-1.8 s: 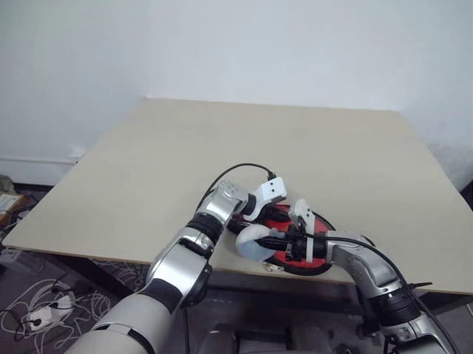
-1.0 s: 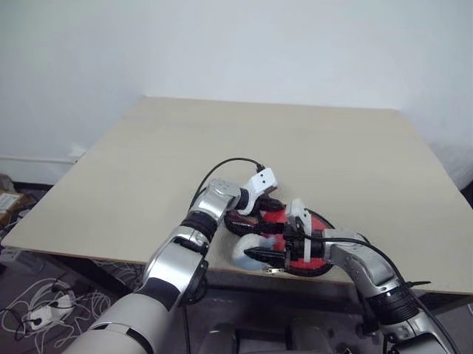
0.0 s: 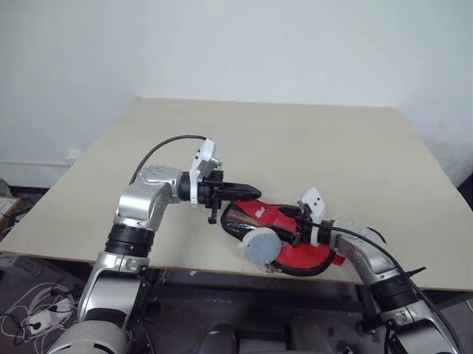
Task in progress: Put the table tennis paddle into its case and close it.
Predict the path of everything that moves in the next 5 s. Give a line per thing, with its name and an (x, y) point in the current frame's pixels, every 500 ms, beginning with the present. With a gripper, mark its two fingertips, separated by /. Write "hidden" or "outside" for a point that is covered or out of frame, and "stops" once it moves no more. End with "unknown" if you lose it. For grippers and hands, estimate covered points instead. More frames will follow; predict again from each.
blue and white plush zipper charm: (262, 246) (281, 282) (286, 298) (279, 296) (271, 294) stops
left gripper: (261, 195)/(260, 192) (265, 232)/(263, 227) (266, 240)/(264, 235) (264, 241)/(262, 236) (262, 242)/(261, 237) (265, 241)/(263, 236) (266, 240)/(265, 235) (267, 238)/(265, 233) stops
right gripper: (265, 229)/(278, 209) (266, 225)/(281, 207) (270, 220)/(286, 202) (286, 226)/(301, 207) (316, 246)/(327, 223) (338, 275)/(343, 249) (344, 301)/(344, 278) (328, 316)/(334, 291) (313, 313)/(319, 289) (314, 312)/(319, 287) (321, 291)/(325, 264)

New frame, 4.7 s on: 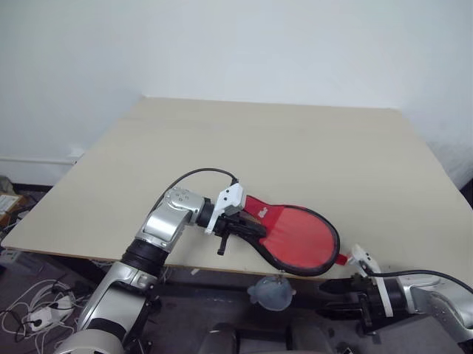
red paddle case: (287, 237) (287, 237) (287, 237) (287, 237) (287, 237) (287, 237) (287, 237) (287, 237) (287, 226) (290, 214) (292, 210)
blue and white plush zipper charm: (273, 293) (273, 293) (273, 293) (273, 293) (273, 293) (273, 293) (273, 293) (272, 294) (273, 287) (275, 282) (281, 276)
left gripper: (267, 235)/(265, 231) (268, 236)/(267, 232) (268, 236)/(267, 232) (266, 240)/(265, 234) (262, 246)/(261, 240) (262, 246)/(261, 240) (262, 246)/(261, 240) (262, 246)/(262, 240) stops
right gripper: (315, 311)/(319, 287) (321, 276)/(327, 249) (312, 241)/(323, 220) (308, 239)/(321, 219) (307, 240)/(320, 220) (314, 235)/(330, 220) (319, 233)/(331, 226) (326, 229)/(330, 229) (323, 219)/(327, 221) (324, 209)/(328, 211) (326, 205)/(330, 207)

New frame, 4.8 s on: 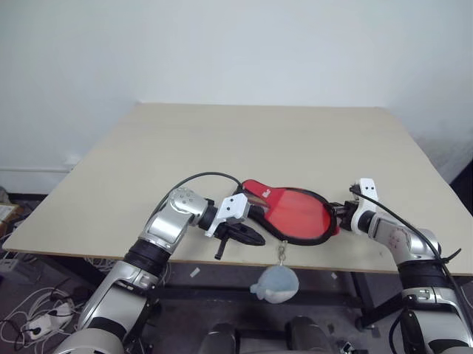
red paddle case: (290, 212) (294, 207) (297, 201) stops
blue and white plush zipper charm: (277, 284) (287, 264) (296, 243) (297, 253) (298, 253) (298, 253) (298, 253) (298, 253) (300, 254) (302, 254) (287, 246)
left gripper: (265, 244)/(264, 240) (266, 243)/(265, 239) (267, 243)/(266, 239) (268, 242)/(267, 238) (274, 232)/(272, 227) (283, 215)/(279, 202) (286, 233)/(285, 215) (289, 251)/(290, 229) (293, 255)/(292, 235) (296, 254)/(293, 242) (283, 243)/(279, 234)
right gripper: (324, 206)/(328, 209) (329, 202)/(333, 205) (334, 198)/(337, 201) (329, 198)/(342, 195) (329, 192)/(344, 188) (327, 196)/(336, 194) (323, 201)/(331, 200) (320, 206)/(327, 206) stops

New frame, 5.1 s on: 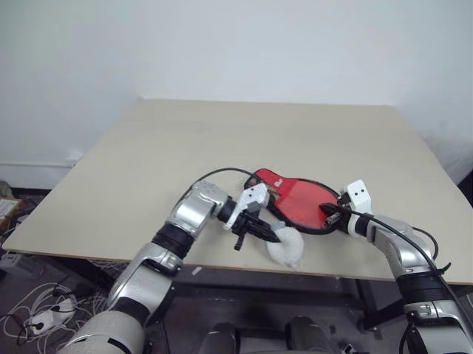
blue and white plush zipper charm: (285, 245) (266, 231) (249, 218) (238, 203) (222, 188) (213, 180) (217, 178) (220, 176) (224, 175) stops
left gripper: (280, 241)/(276, 232) (260, 229)/(256, 222) (242, 217)/(238, 212) (231, 203)/(227, 199) (216, 188)/(213, 185) (207, 180)/(200, 176) (208, 177)/(194, 170) (199, 148)/(171, 144) (177, 155)/(145, 153) (186, 159)/(154, 157) (200, 163)/(168, 161)
right gripper: (319, 206)/(325, 206) (318, 205)/(324, 206) (316, 206)/(321, 206) (314, 207)/(320, 207) (313, 207)/(319, 207) (313, 207)/(319, 207) (313, 207)/(319, 207) (310, 205)/(320, 204) (305, 170)/(315, 170) (305, 164)/(316, 165) (308, 159)/(318, 160)

